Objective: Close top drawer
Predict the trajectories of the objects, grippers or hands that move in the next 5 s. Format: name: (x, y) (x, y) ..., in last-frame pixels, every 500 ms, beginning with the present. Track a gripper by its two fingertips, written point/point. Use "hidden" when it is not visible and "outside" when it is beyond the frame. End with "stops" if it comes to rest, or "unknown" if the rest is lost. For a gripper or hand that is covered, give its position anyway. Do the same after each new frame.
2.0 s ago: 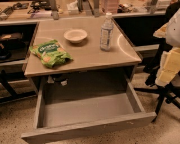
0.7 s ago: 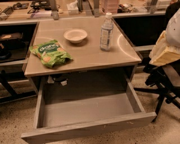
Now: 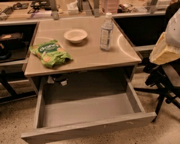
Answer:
gray wooden drawer: (87, 103) (87, 103) (87, 103) (87, 103) (87, 103) (87, 103) (87, 103) (87, 102) (86, 100) (86, 97) (86, 96)
robot gripper with yellow fingers: (151, 61)/(150, 57) (158, 80)/(157, 76) (157, 97)/(157, 94) (153, 114)/(152, 111) (145, 127)/(145, 124) (136, 138)/(135, 135) (130, 134)/(130, 131) (127, 131)/(126, 128) (123, 127)/(123, 124) (121, 125)/(121, 122) (120, 124)/(120, 121)

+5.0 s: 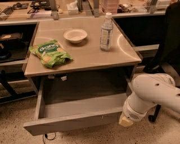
gray wooden drawer: (86, 96) (86, 96) (85, 92) (85, 87) (84, 86) (84, 86) (84, 86) (84, 86) (84, 86) (84, 83) (83, 80)
robot gripper with yellow fingers: (120, 124)/(120, 121) (120, 124)/(120, 121) (120, 130)/(121, 115) (120, 138)/(122, 106) (120, 138)/(122, 108) (119, 129)/(121, 115) (119, 121)/(119, 119) (116, 115)/(116, 113) (112, 110)/(112, 107) (110, 106)/(110, 103) (108, 104)/(108, 101)

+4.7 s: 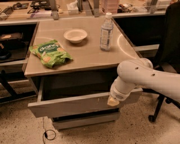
gray wooden drawer: (84, 82) (83, 80) (83, 79) (83, 79) (81, 70) stops
robot gripper with yellow fingers: (109, 105)/(109, 102) (108, 103)/(108, 101) (107, 103)/(107, 100) (108, 108)/(108, 97) (108, 117)/(111, 84) (108, 115)/(110, 89) (107, 109)/(109, 95) (107, 101)/(107, 98) (106, 97)/(107, 95) (106, 94)/(106, 92) (106, 93)/(106, 91)

